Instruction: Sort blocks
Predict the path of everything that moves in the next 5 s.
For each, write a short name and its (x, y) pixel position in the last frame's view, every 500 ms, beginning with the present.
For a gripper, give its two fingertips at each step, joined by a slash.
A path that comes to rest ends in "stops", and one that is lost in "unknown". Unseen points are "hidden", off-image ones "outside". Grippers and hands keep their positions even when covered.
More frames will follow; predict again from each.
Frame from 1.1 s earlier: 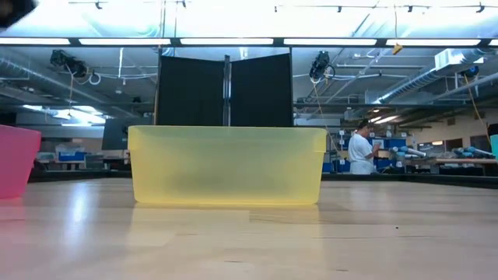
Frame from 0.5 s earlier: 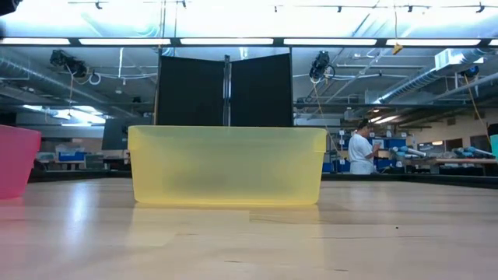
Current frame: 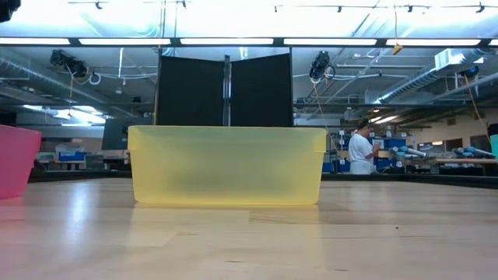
robot's left gripper: outside (117, 27)/(117, 27) (116, 70)/(116, 70) (123, 74)/(123, 74) (123, 83)/(122, 82) (126, 75)/(124, 74) stops
robot's right gripper: outside (339, 10)/(339, 10) (397, 54)/(397, 54) (414, 50)/(414, 50) (427, 50)/(425, 51) stops

